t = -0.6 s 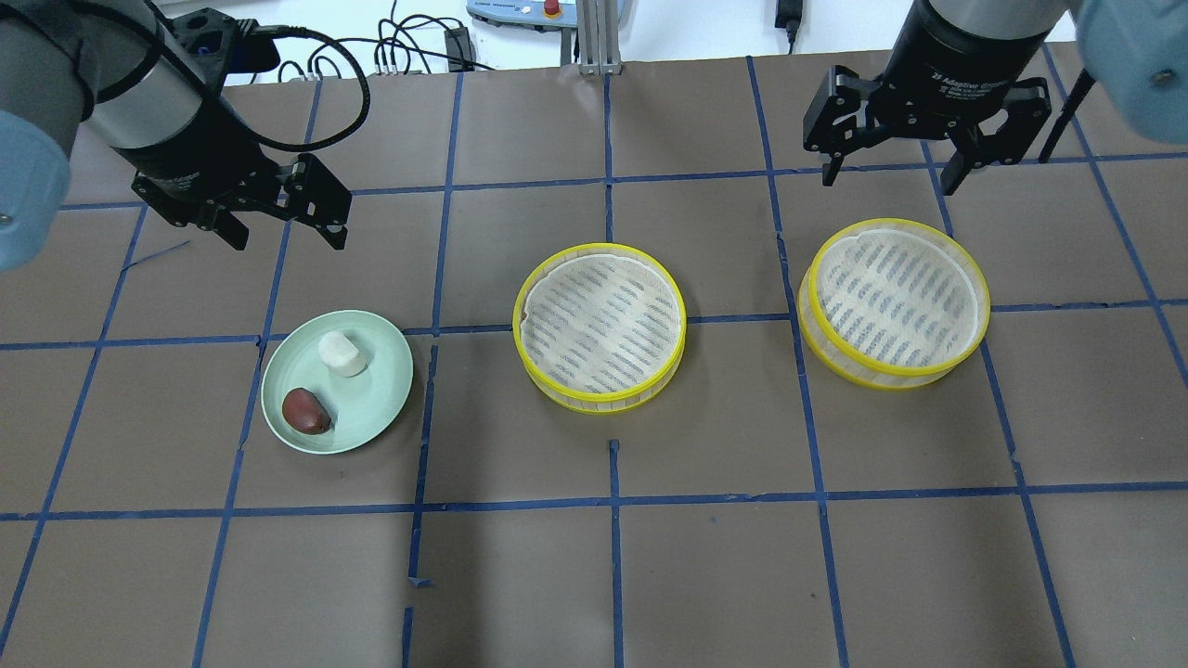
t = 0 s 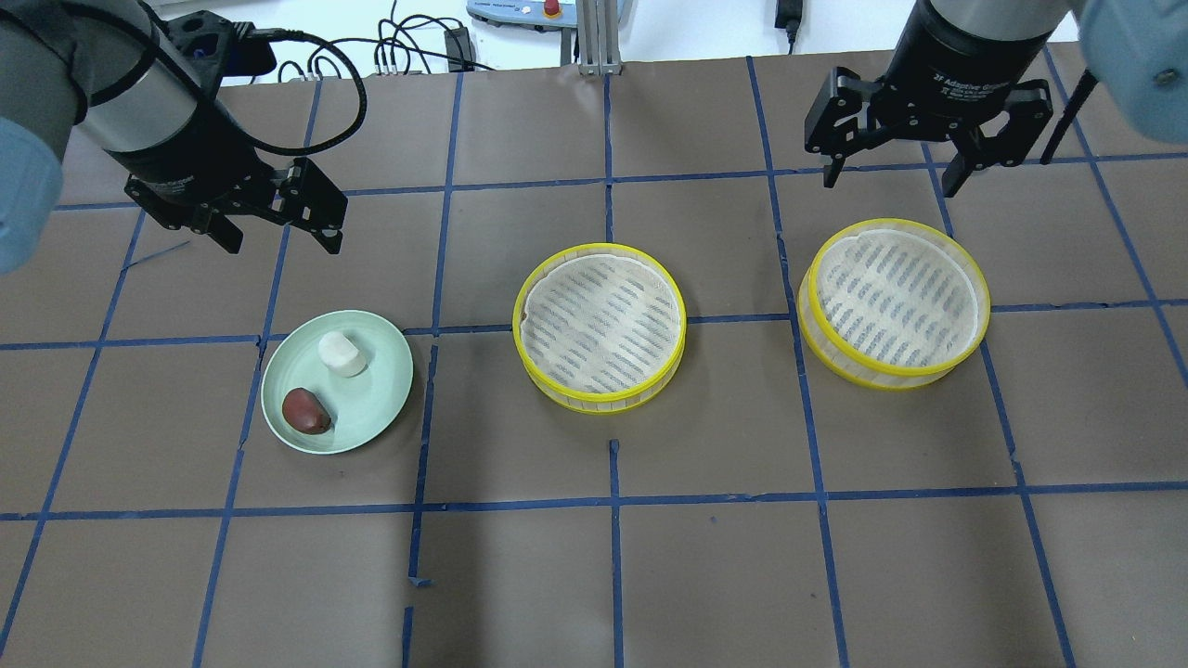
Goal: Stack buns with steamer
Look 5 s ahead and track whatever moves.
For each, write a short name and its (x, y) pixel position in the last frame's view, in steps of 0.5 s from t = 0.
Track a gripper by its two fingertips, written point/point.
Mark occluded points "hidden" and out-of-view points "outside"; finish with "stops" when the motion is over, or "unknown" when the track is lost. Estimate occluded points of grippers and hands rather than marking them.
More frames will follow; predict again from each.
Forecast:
white bun: (342, 353) (342, 353) (342, 353) (343, 354) (347, 354) (397, 329) (501, 293) (583, 302) (583, 297) (588, 289) hidden
yellow-rimmed steamer basket: (895, 302) (895, 302) (895, 302) (895, 302) (895, 302) (896, 300) (904, 290) (909, 270) (827, 262) (725, 269) (633, 291)
robot's left gripper: (244, 245)/(335, 244) (235, 271)/(322, 275) (272, 310)/(344, 314) (316, 342)/(378, 345) (331, 350)/(367, 350) (374, 317)/(381, 316) (499, 274)/(505, 271) (572, 296)/(591, 288) (543, 293)/(610, 268) (407, 278)/(476, 273) (289, 349)/(354, 352)
robot's right gripper: (831, 179)/(940, 189) (840, 183)/(947, 192) (937, 210)/(1037, 215) (984, 255)/(1062, 255) (951, 281)/(1015, 279) (954, 295)/(983, 294) (984, 282)/(990, 281) (1001, 264)/(1007, 264) (923, 259)/(930, 259) (799, 270)/(806, 271) (712, 297)/(719, 298)

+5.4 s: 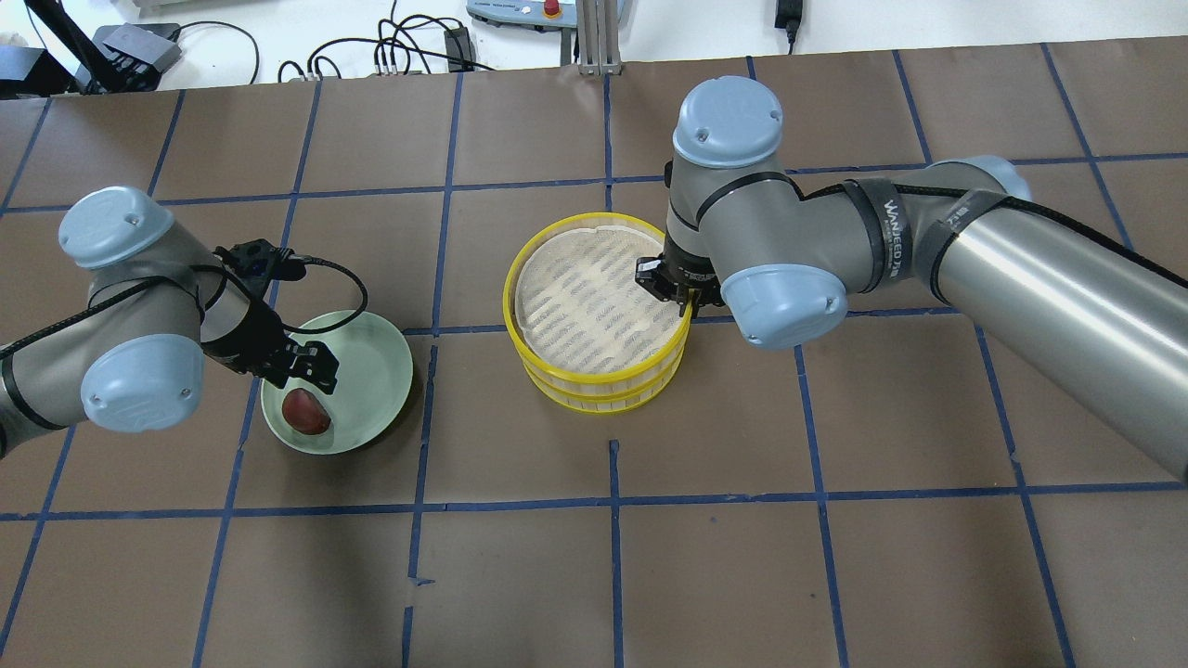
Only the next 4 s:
reddish-brown bun: (306, 410) (305, 411) (306, 406) (377, 338) (451, 297) (535, 322) (618, 347) stops
robot's left gripper: (284, 380)/(335, 386) (297, 398)/(324, 401) (307, 392)/(311, 393) (341, 311)/(344, 311) (457, 268)/(460, 267) (540, 268)/(558, 262) (478, 226)/(551, 219) (305, 190)/(388, 190) (244, 210)/(337, 209)
robot's right gripper: (685, 310)/(692, 310) (682, 314)/(689, 314) (681, 313)/(687, 314) (671, 302)/(703, 305) (715, 225)/(801, 237) (799, 199)/(902, 208) (813, 198)/(918, 207) (816, 209)/(922, 218) (816, 211)/(922, 219)

